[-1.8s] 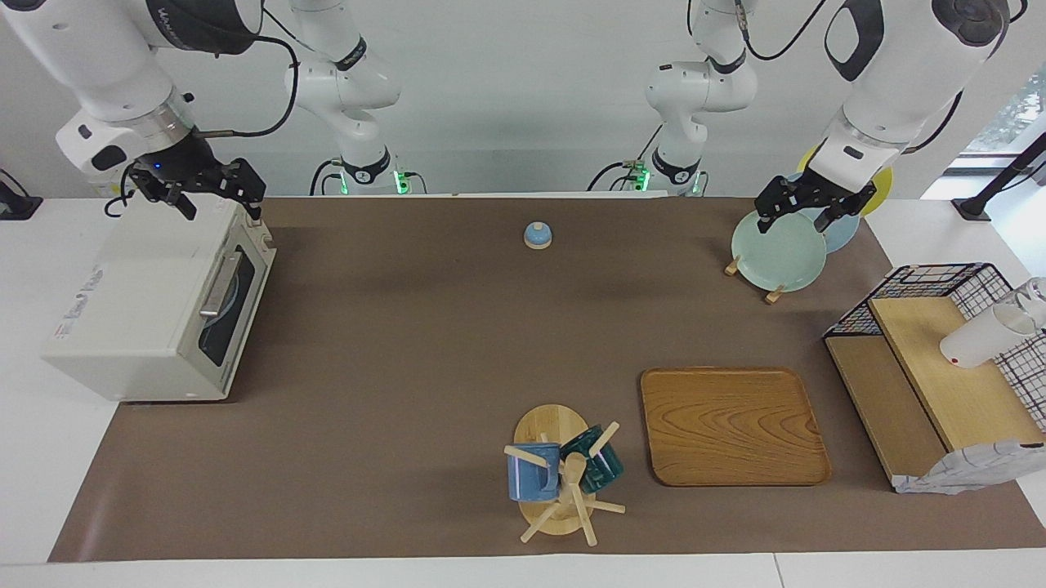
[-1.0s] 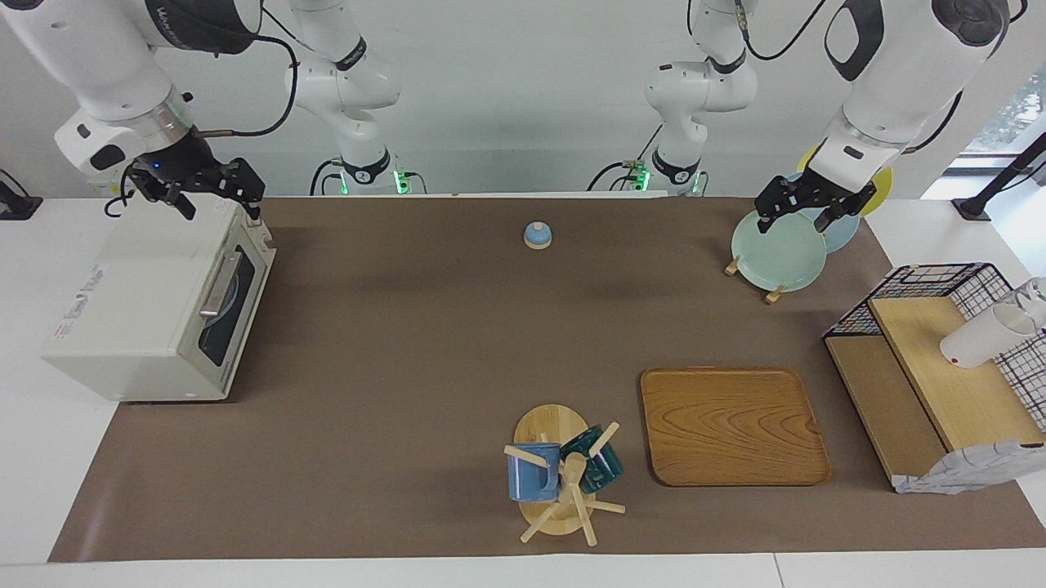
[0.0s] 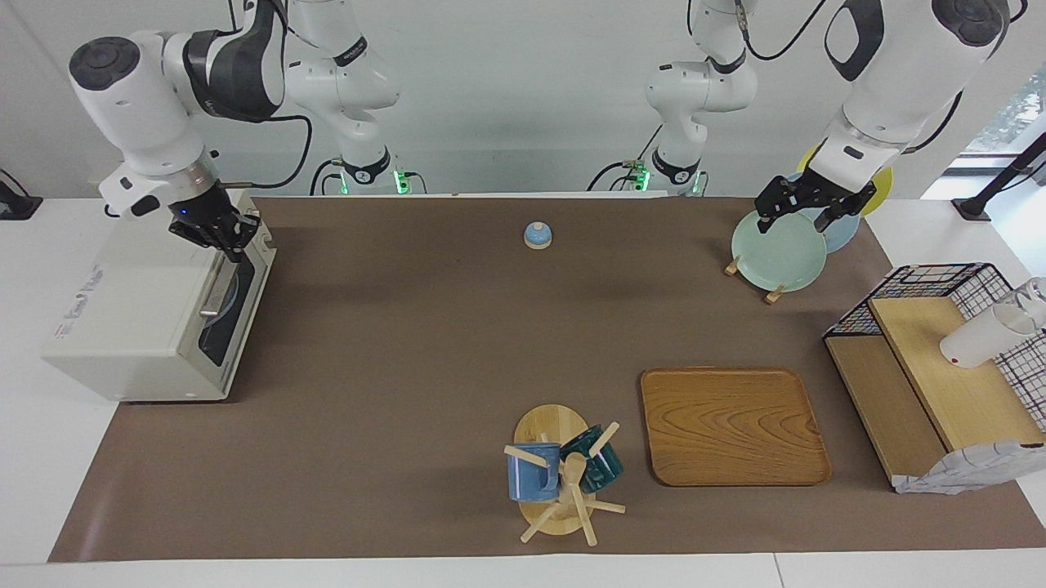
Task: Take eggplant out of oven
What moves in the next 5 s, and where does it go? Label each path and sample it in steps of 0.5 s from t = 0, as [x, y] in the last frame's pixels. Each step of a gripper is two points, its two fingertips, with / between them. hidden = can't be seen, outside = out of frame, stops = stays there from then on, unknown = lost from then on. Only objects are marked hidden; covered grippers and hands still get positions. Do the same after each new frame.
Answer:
toaster oven door: [227, 305] [227, 305] [241, 310] [277, 322] [284, 330] stops
light blue plate: hidden hidden [206, 294] [219, 295] [225, 297] [229, 299] [229, 299] [230, 299] [234, 297] [281, 304] [405, 280]
dark purple eggplant: hidden hidden [203, 292] [225, 295] [237, 297] [238, 299] [239, 299] [239, 299] [238, 297] [275, 300] [385, 281]
robot's right gripper: [231, 264]/[232, 264] [226, 274]/[227, 274] [256, 281]/[257, 281] [318, 314]/[319, 314] [334, 333]/[335, 333] [339, 322]/[346, 322] [283, 300]/[306, 304] [275, 295]/[297, 298] [278, 295]/[290, 296] [332, 286]/[334, 286] [457, 266]/[458, 266]

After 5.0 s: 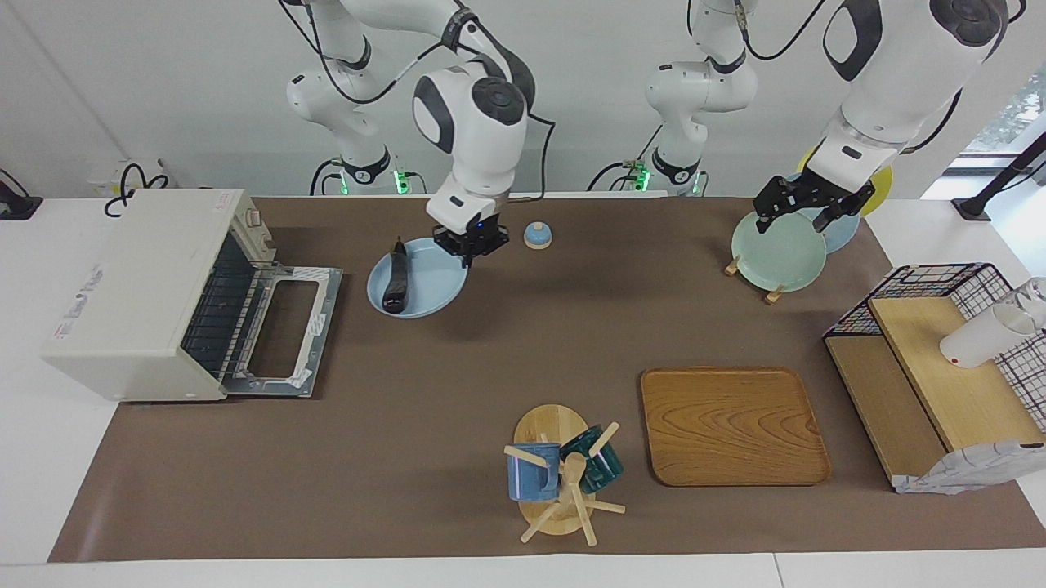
toaster oven door: [284, 330] [284, 330] [284, 330] [284, 330] [284, 330] [284, 330] [284, 330] [277, 326] [241, 309] [227, 305] [227, 305]
light blue plate: [417, 278] [527, 306] [531, 314] stops
dark purple eggplant: [395, 279] [509, 304] [526, 313] [538, 319] [538, 319] [538, 319] [538, 319] [555, 321] [636, 339] [724, 377] [739, 419]
robot's left gripper: [765, 228]/[818, 225] [767, 228]/[820, 226] [768, 229]/[821, 227] [707, 244]/[759, 240] [559, 278]/[606, 271] [515, 323]/[557, 316] [514, 325]/[545, 320] [531, 327]/[543, 325] [627, 337]/[640, 334] [714, 372]/[727, 370] [729, 418]/[741, 416]
robot's right gripper: [468, 266]/[469, 266] [571, 304]/[572, 304] [554, 305]/[583, 305] [443, 301]/[446, 301] [341, 321]/[341, 321] [339, 324]/[340, 324] [333, 326]/[334, 326] [330, 322]/[331, 322] [244, 280]/[245, 280] [221, 209]/[222, 209] [234, 219]/[254, 217]

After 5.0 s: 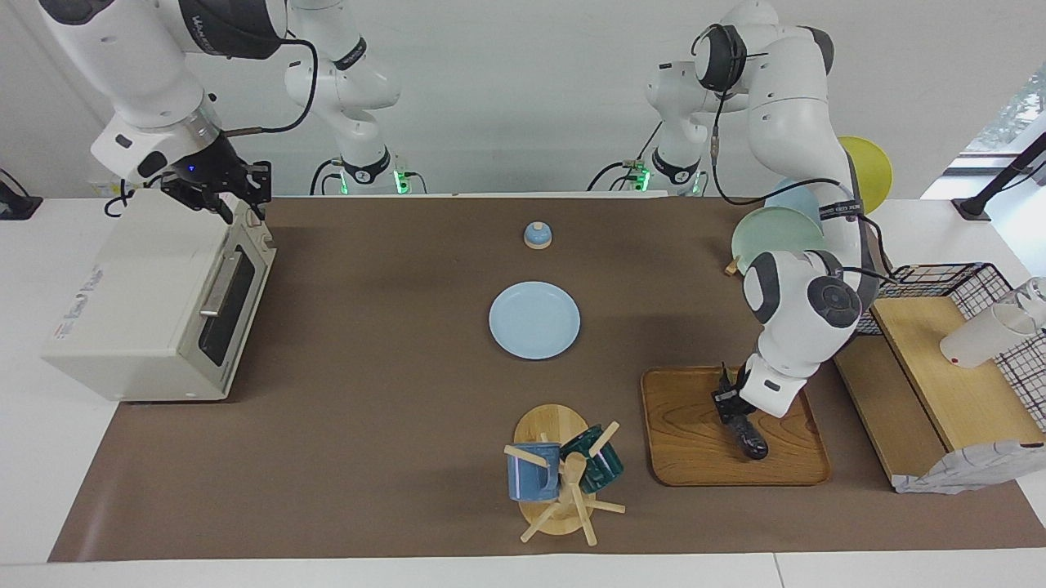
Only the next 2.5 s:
robot's left gripper: [728, 419]/[741, 416] [722, 418]/[747, 416] [748, 379]/[797, 374] [778, 259]/[831, 255] [763, 210]/[813, 206] [774, 201]/[825, 197]
robot's right gripper: [232, 219]/[258, 216] [211, 218]/[272, 211] stops

